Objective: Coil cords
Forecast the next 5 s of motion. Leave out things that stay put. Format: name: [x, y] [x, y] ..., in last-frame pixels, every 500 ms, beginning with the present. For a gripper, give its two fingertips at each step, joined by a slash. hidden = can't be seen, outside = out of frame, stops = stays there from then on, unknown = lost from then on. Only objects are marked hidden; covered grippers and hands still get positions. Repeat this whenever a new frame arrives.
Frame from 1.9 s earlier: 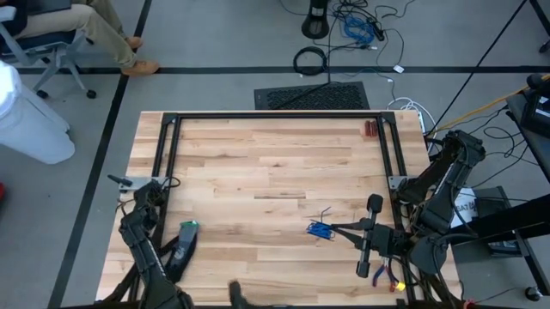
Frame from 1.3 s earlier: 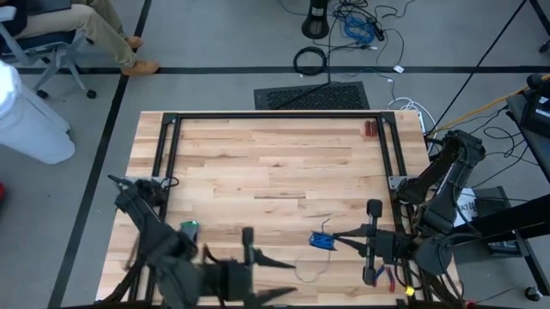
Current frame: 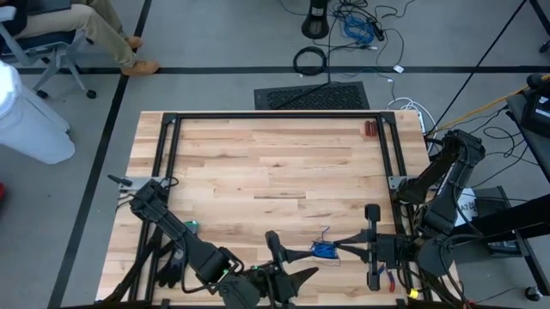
spool of blue wire: [325, 250] [327, 252] [325, 257] [316, 265] [304, 273] [302, 274] [302, 273] [295, 275] [286, 277] [285, 278] [289, 283]
robot's left gripper: [315, 253]/[318, 268] [319, 257]/[321, 272] [323, 257]/[323, 258] [313, 263]/[313, 264] [296, 281]/[296, 281] [294, 281]/[294, 281] [294, 281]/[294, 281] [294, 281]/[294, 281] [282, 289]/[282, 289] [280, 290]/[280, 290] [283, 294]/[283, 294]
robot's right gripper: [334, 244]/[334, 244] [334, 246]/[334, 246] [334, 246]/[334, 246] [340, 252]/[340, 246] [337, 269]/[337, 263] [315, 272]/[314, 266] [316, 277]/[315, 270] [313, 270]/[313, 269] [316, 263]/[316, 263] [320, 266]/[320, 266] [326, 278]/[326, 270]

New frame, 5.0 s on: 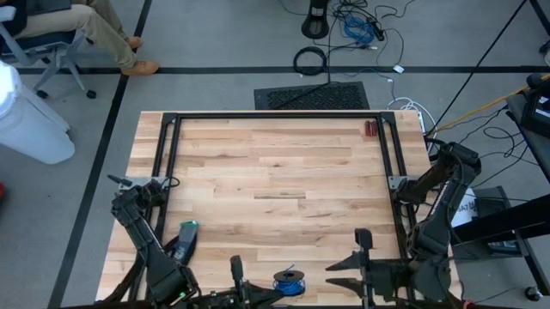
spool of blue wire: [289, 283] [296, 286] [297, 286] [297, 286] [299, 282] [308, 275] [328, 282] [338, 292] [342, 296] stops
robot's left gripper: [283, 294]/[283, 294] [290, 296]/[290, 296] [291, 296]/[291, 296] [292, 294]/[292, 294] [294, 290]/[294, 291] [282, 288]/[284, 298] [307, 301]/outside [338, 295]/[338, 307] [344, 293]/outside [350, 288]/[350, 306] [351, 296]/[350, 307]
robot's right gripper: [326, 278]/[326, 270] [314, 277]/[314, 267] [311, 279]/[310, 269] [304, 280]/[303, 275] [306, 276]/[306, 276] [315, 264]/[315, 264] [340, 276]/[340, 276] [348, 283]/[348, 283] [354, 288]/[354, 288] stops

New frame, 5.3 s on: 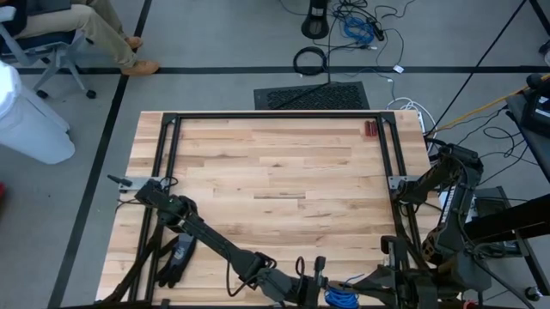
spool of blue wire: [341, 296] [335, 290] [339, 285] [341, 282] [336, 278] [326, 271] [316, 263] [309, 255] [305, 245] [301, 236] [301, 234]
robot's left gripper: [351, 301]/outside [352, 301]/outside [349, 295]/[349, 295] [332, 274]/[332, 275] [309, 263]/[309, 264] [299, 265]/[299, 265] [288, 269]/[288, 269] [293, 259]/[293, 259] [298, 250]/[298, 250] [303, 243]/[303, 243] [296, 248]/[299, 258]
robot's right gripper: [353, 288]/[353, 288] [347, 283]/[347, 283] [351, 279]/[351, 279] [355, 275]/[355, 275] [348, 273]/[348, 273] [339, 273]/[339, 273] [331, 266]/[331, 266] [320, 257]/[320, 257] [315, 246]/[315, 246] [313, 232]/[313, 232] [314, 232]/[314, 232]

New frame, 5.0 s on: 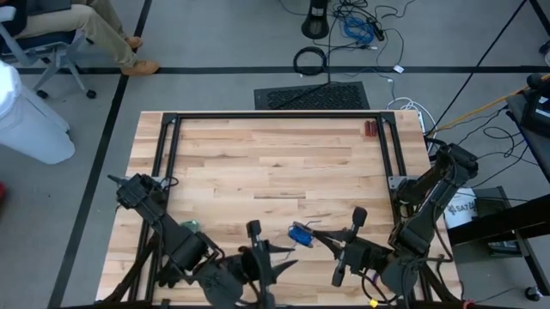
spool of blue wire: [301, 234] [306, 233] [315, 236] [323, 242] [327, 246] [327, 246] [327, 246] [327, 246] [327, 246] [327, 246] [319, 239]
robot's left gripper: [296, 248]/[299, 258] [291, 263]/[293, 274] [285, 285]/[287, 295] [280, 290]/[281, 300] [293, 276]/[296, 289] [287, 283]/[291, 297] [290, 274]/[294, 287] [296, 270]/[300, 284] [296, 273]/[299, 281] [298, 277]/[299, 277] [311, 284]/[311, 284]
robot's right gripper: [314, 232]/[314, 232] [316, 231]/[316, 231] [329, 232]/[329, 232] [338, 240]/[338, 240] [340, 243]/[340, 243] [340, 243]/[340, 243] [340, 243]/[340, 243] [340, 243]/[340, 243] [340, 243]/[340, 243] [340, 243]/[340, 243] [333, 237]/[333, 237]

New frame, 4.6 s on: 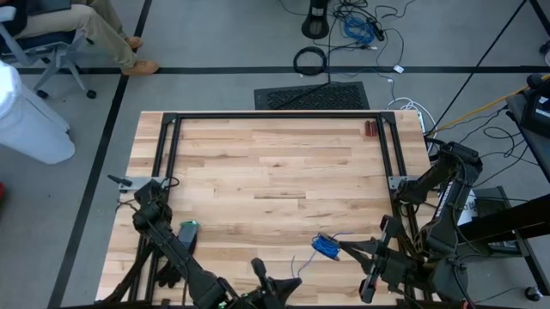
spool of blue wire: [327, 246] [318, 237] [309, 235] [308, 238] [314, 239] [321, 240] stops
robot's left gripper: [301, 278]/[301, 278] [312, 287]/[312, 287] [335, 302]/[335, 302] [328, 274]/[328, 274] [322, 288]/[323, 296] outside outside outside outside [305, 281]/[311, 294] [312, 267]/[319, 278]
robot's right gripper: [339, 243]/[339, 243] [332, 236]/[332, 236] [319, 233]/[319, 233] [321, 237]/[321, 237] [328, 236]/[328, 236] [335, 239]/[335, 239] stops

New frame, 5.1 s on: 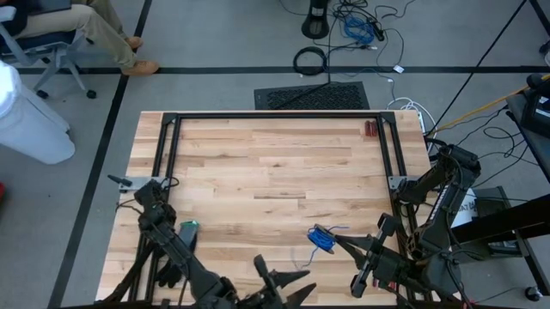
robot's left gripper: [310, 272]/[316, 284] [306, 279]/[312, 292] [306, 281]/[312, 294] [301, 265]/[308, 276] [297, 276]/[303, 288] [299, 257]/[307, 267] [292, 273]/[299, 284] [298, 257]/[305, 268] [299, 256]/[306, 266] [304, 264]/[304, 265] [320, 264]/[320, 264]

